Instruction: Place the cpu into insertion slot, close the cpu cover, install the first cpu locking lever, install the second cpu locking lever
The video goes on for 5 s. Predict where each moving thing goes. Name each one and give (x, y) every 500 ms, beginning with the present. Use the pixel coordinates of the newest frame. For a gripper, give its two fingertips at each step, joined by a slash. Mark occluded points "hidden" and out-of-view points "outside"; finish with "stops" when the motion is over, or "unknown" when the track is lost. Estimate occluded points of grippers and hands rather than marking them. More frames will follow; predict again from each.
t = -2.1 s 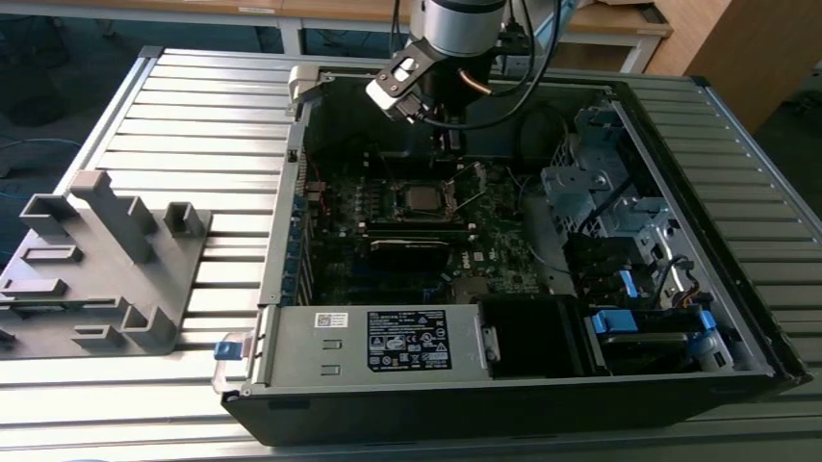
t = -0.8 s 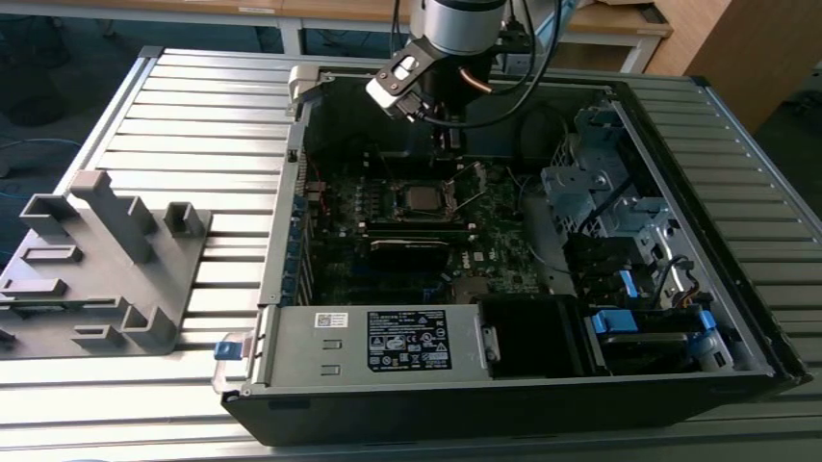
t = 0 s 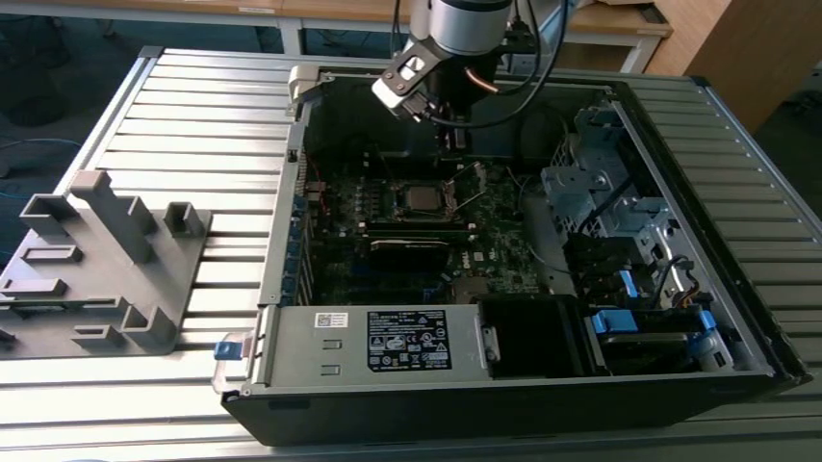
gripper: (444, 167)/(444, 167) (449, 167)/(449, 167) (450, 167)/(450, 167) (451, 167)/(451, 167) (456, 167)/(456, 167) (463, 167)/(463, 167) stops

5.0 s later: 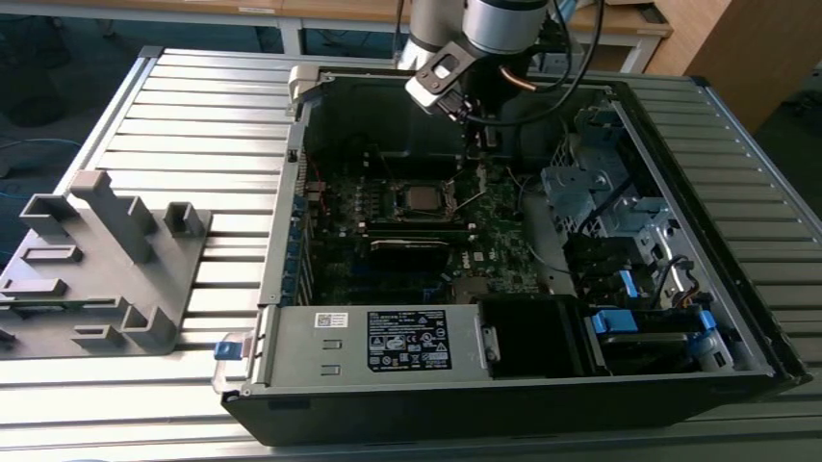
gripper: (468, 166)/(468, 165) (472, 165)/(472, 165) (476, 166)/(476, 165) (480, 166)/(480, 165) (484, 166)/(484, 165) (488, 166)/(488, 165) (495, 165)/(495, 165) stops

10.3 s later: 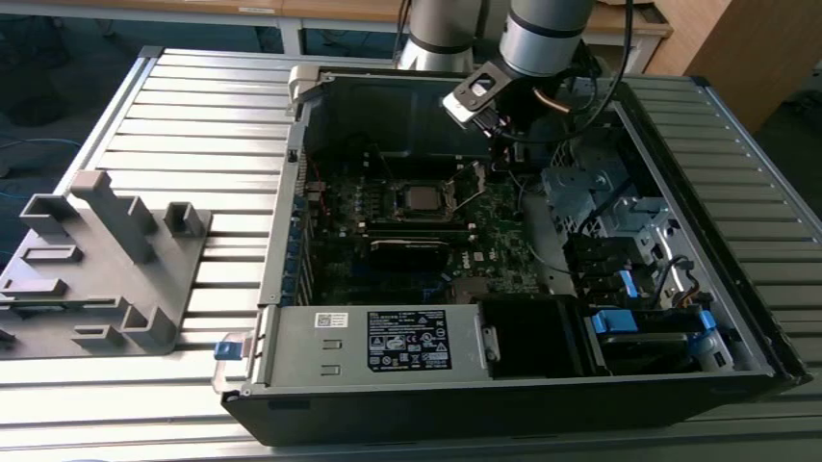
metal cpu socket cover: (465, 185) (460, 183) (456, 182) (447, 181) (434, 189) (423, 196) stops
gripper: (493, 175)/(493, 175) (487, 176)/(487, 175) (474, 176)/(474, 175) (462, 176)/(462, 176) (453, 176)/(453, 176) (452, 176)/(452, 176) (450, 176)/(450, 176) (449, 176)/(449, 176) (446, 177)/(446, 176) (439, 178)/(439, 178) (437, 181)/(437, 181)

